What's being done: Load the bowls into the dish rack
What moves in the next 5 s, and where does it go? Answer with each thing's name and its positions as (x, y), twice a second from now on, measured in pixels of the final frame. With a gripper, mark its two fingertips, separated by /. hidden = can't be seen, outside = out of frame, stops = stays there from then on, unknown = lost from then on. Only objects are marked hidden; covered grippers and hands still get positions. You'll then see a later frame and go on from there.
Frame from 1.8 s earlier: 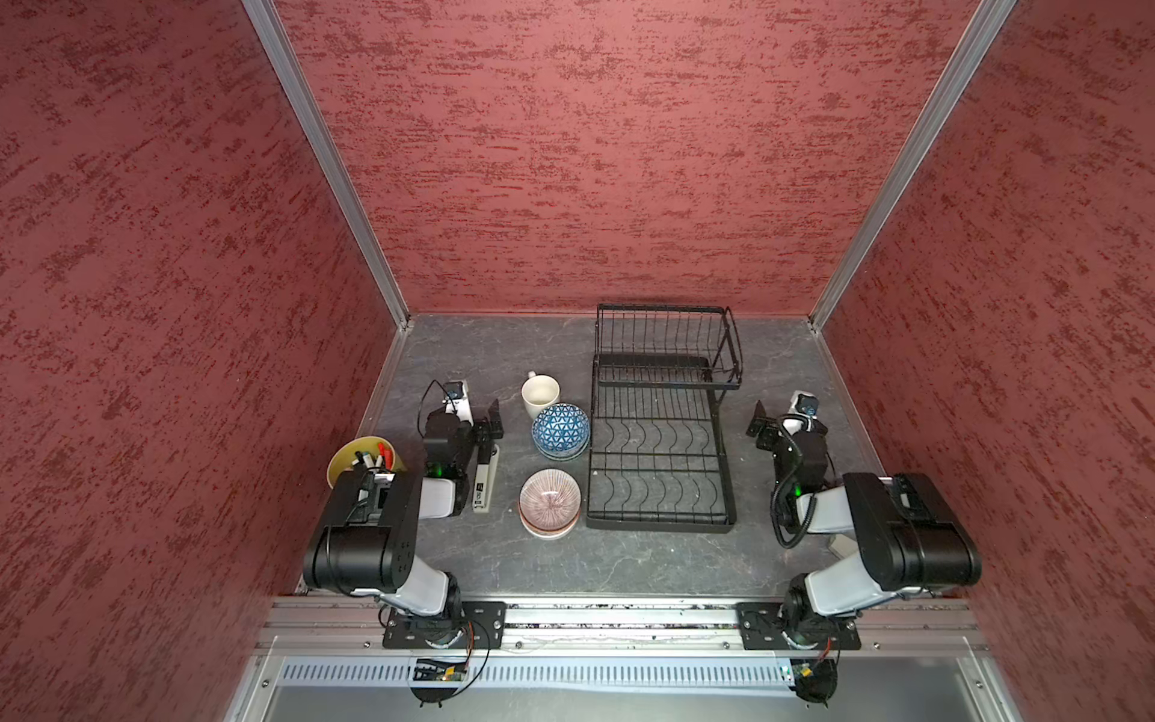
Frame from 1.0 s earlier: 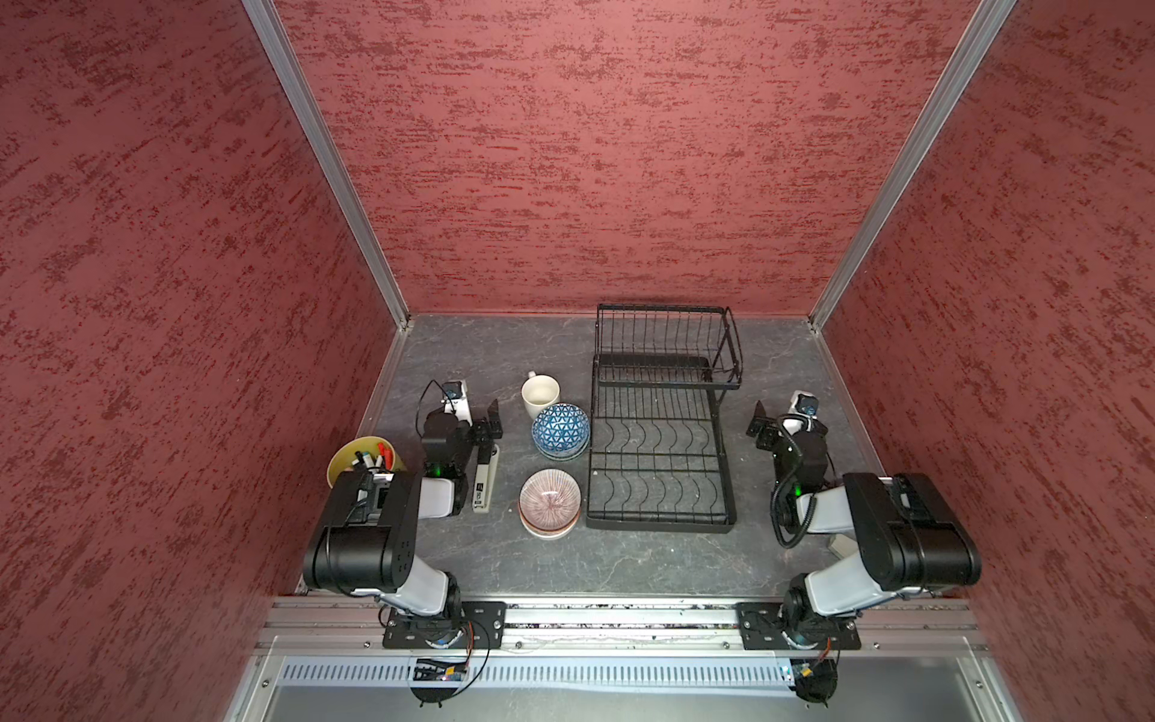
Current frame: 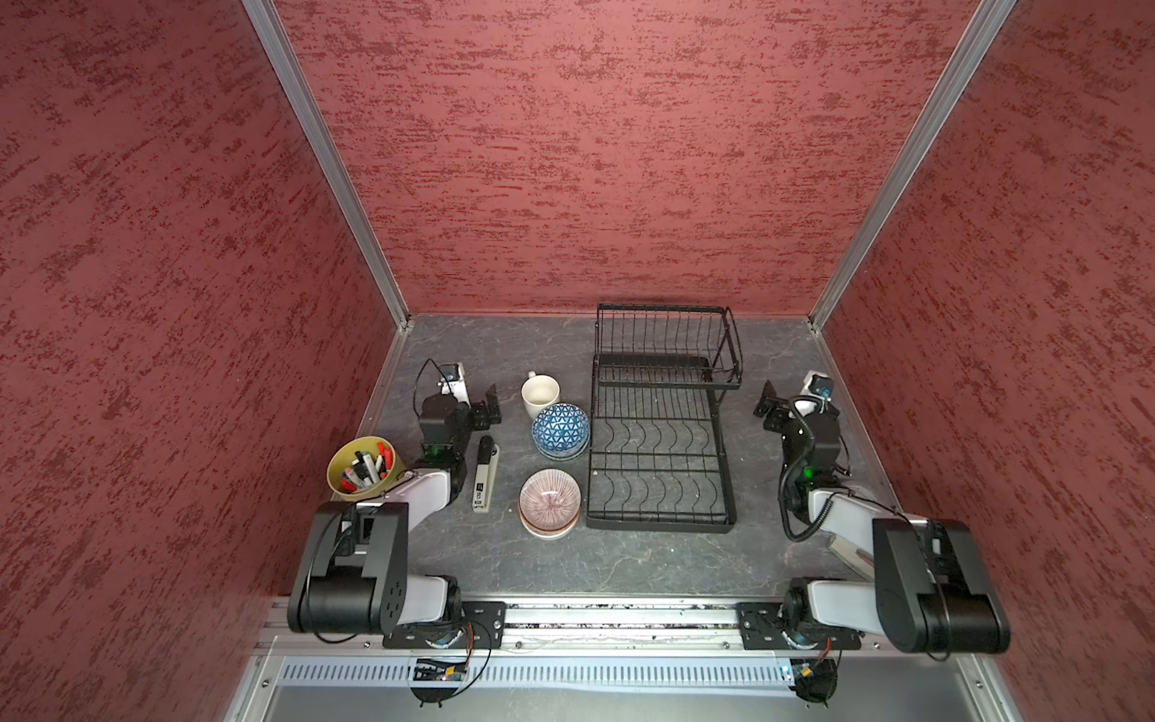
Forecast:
left gripper: (448, 386)/(493, 384) (483, 403)/(512, 412) (518, 421)/(530, 439) (530, 423)/(538, 442) (539, 421)/(544, 438) (549, 422)/(551, 435) stops
right gripper: (767, 381)/(810, 384) (748, 407)/(778, 399) (729, 433)/(746, 414) (697, 457)/(706, 433) (679, 466)/(684, 442) (672, 466)/(677, 441) (669, 463)/(674, 438) stops

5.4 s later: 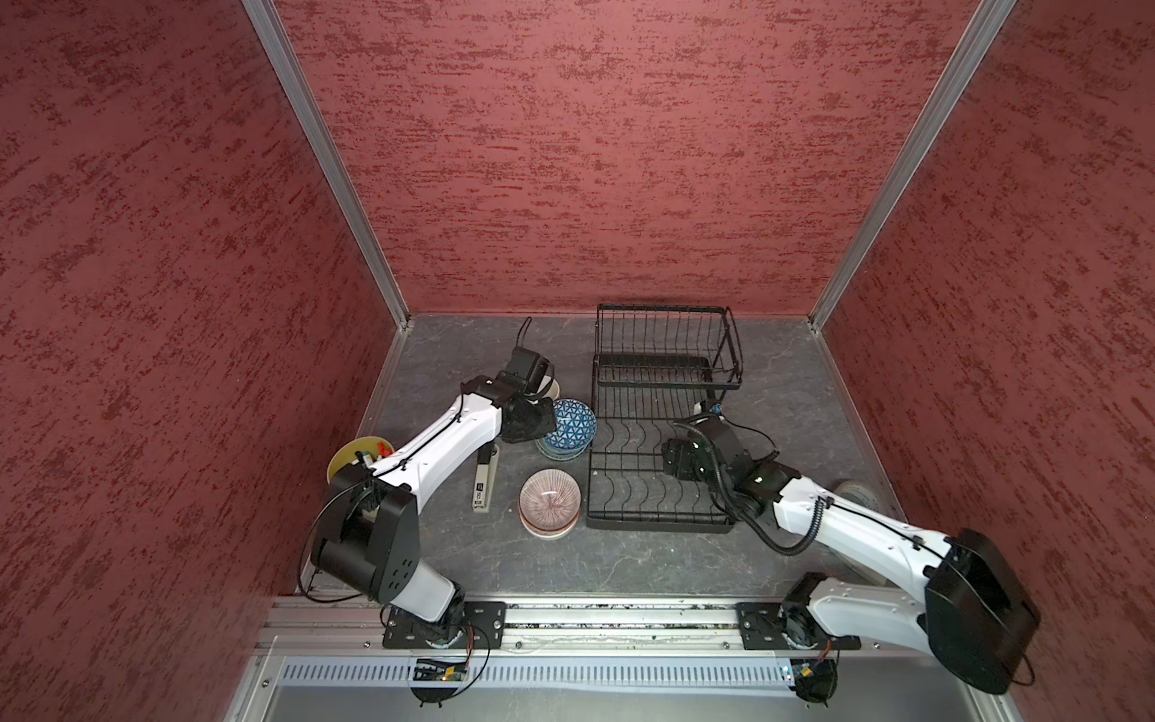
blue patterned bowl: (568, 424) (577, 423) (590, 427) (616, 440) (629, 441) (642, 442) (645, 439) stops
left gripper: (554, 424)/(552, 431) (558, 423)/(557, 430) (567, 429)/(565, 436) (593, 443)/(592, 450) (610, 445)/(607, 452) (624, 447)/(620, 453) (627, 445)/(624, 452) stops

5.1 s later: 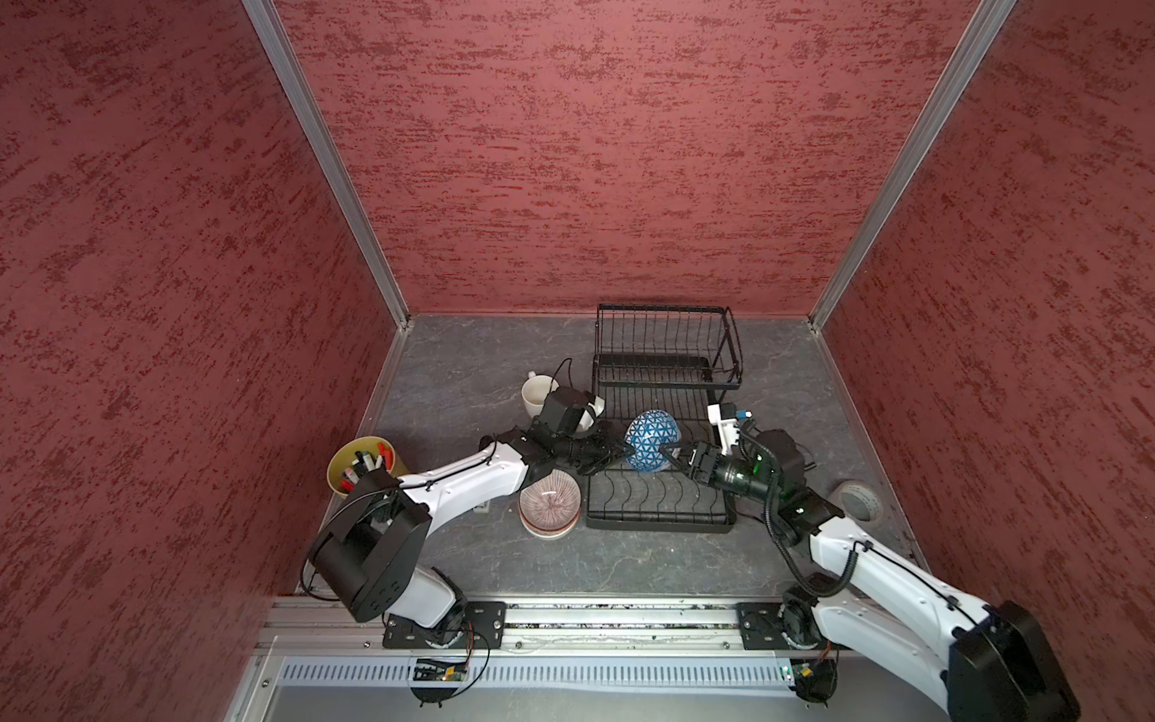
left gripper: (635, 448)/(632, 455) (638, 448)/(635, 455) (641, 448)/(637, 455) (643, 448)/(639, 455) (646, 448)/(641, 455) (646, 444)/(639, 455) (643, 434)/(637, 453) (635, 425)/(629, 451) (603, 419)/(592, 446) (581, 426)/(570, 449) (568, 426)/(558, 451)

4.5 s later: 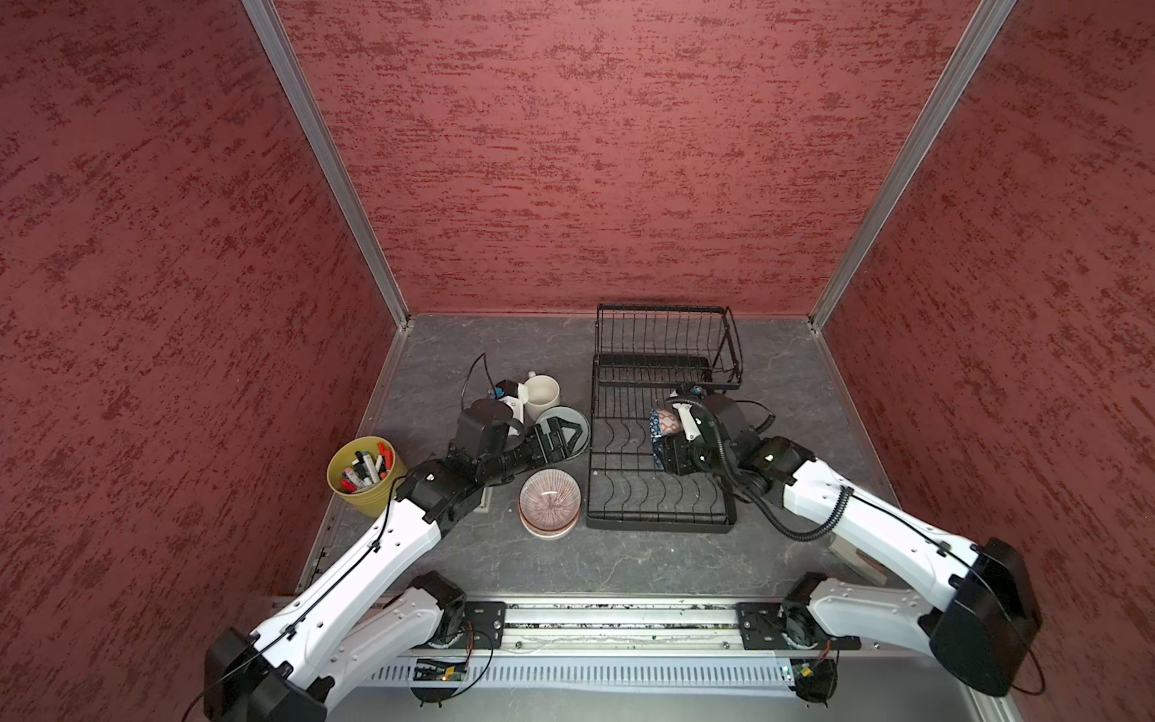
blue patterned bowl: (670, 437) (668, 435) (664, 428) (659, 421) (656, 414) (667, 402) (677, 390) stops
left gripper: (581, 426)/(570, 449) (568, 426)/(558, 451) (562, 425)/(552, 451) stops
right gripper: (657, 446)/(664, 440) (653, 444)/(661, 439) (648, 434)/(656, 430) (644, 425)/(651, 421) (644, 419)/(652, 415) (657, 407)/(665, 404) (670, 395)/(679, 393) (672, 394)/(681, 393) (672, 392)/(684, 392) (668, 392)/(688, 392) (661, 392)/(682, 392)

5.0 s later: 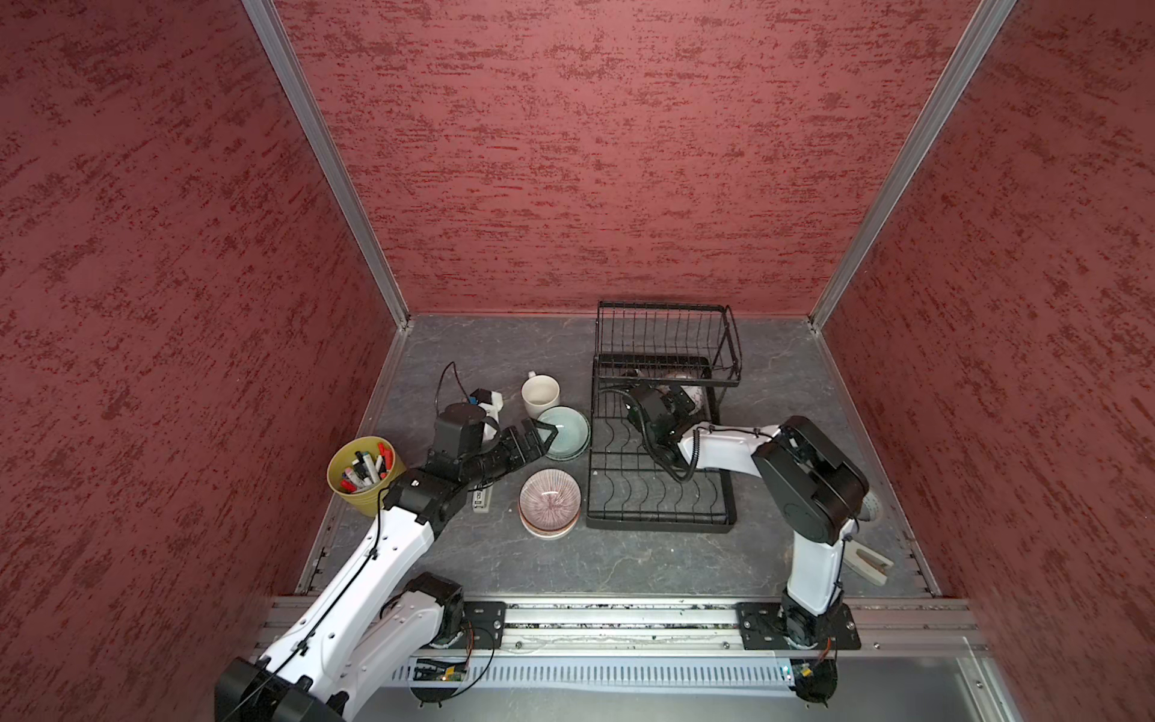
left gripper: (558, 428)/(545, 453) (556, 428)/(545, 453) (553, 431)/(544, 454) (549, 436)/(543, 458) (546, 449)/(545, 471) (546, 465)/(546, 485) (547, 475)/(544, 491) stops
right gripper: (661, 392)/(682, 392) (635, 422)/(657, 408) (636, 452)/(643, 433) (643, 481)/(632, 459) (649, 497)/(627, 473) (655, 496)/(631, 467) (656, 491)/(631, 460) (654, 488)/(628, 458) stops

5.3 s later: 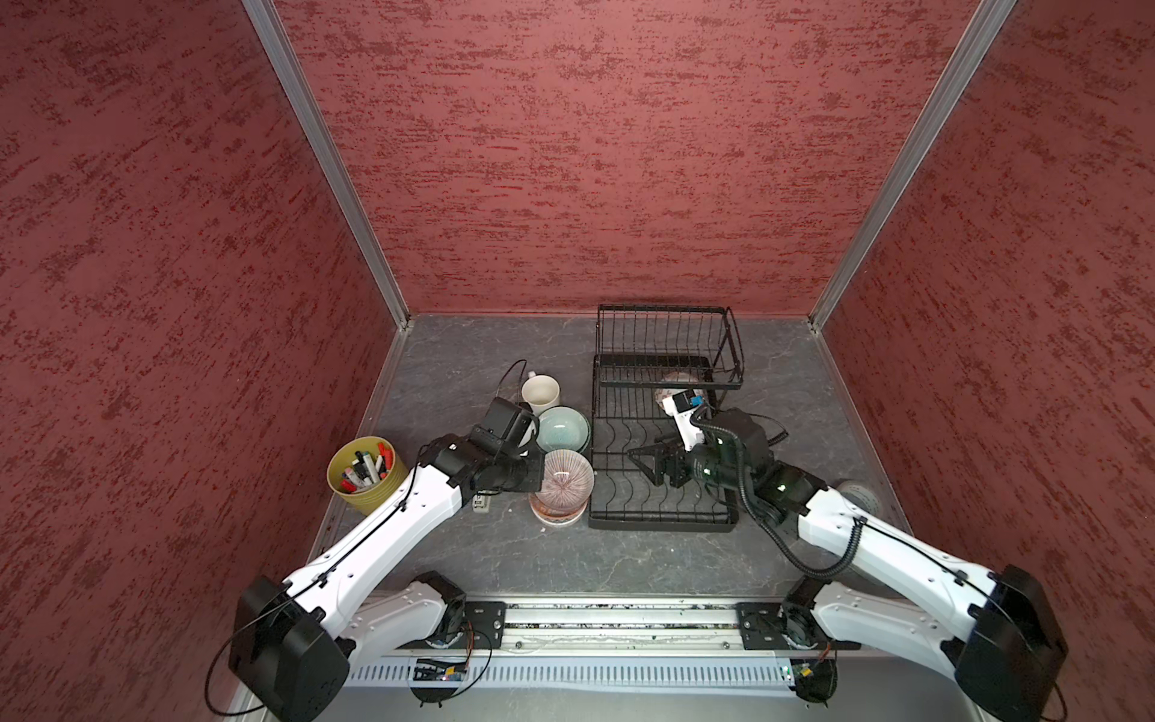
pink striped bowl: (563, 480) (580, 464) (602, 444) (613, 444) (619, 440) (622, 437) (623, 436) (626, 441) (636, 448) (648, 442) (653, 446)
left gripper: (543, 482)/(538, 489) (557, 462)/(554, 470) (580, 447)/(577, 454) (594, 448)/(590, 455) (601, 445)/(597, 452) (604, 442)/(600, 450) (607, 441)/(601, 450) (609, 440)/(603, 452) (610, 431)/(602, 454) (608, 429)/(598, 451) (587, 426)/(576, 449)
right gripper: (650, 482)/(624, 451) (651, 481)/(629, 452) (647, 477)/(632, 453) (635, 467)/(628, 452) (628, 456)/(629, 448) (627, 452)/(631, 445) (628, 450)/(632, 445) (631, 455)/(634, 449) stops

